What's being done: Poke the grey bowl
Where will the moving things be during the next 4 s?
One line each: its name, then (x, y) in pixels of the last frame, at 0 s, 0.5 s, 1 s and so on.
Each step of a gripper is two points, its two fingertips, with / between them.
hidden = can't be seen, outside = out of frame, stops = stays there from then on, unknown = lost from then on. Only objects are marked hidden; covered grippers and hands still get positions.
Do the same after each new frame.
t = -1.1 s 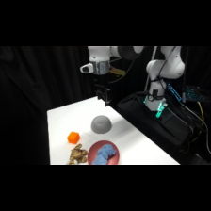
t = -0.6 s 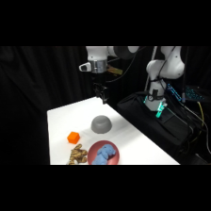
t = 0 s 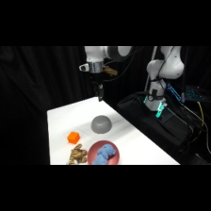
robot gripper: (100, 101)/(99, 99) (99, 103)/(99, 102) (101, 108)/(100, 107) (102, 114)/(101, 113) (102, 117)/(101, 116) (102, 119)/(101, 118) (101, 116)/(100, 116) (98, 108)/(98, 108) (97, 102)/(96, 102)

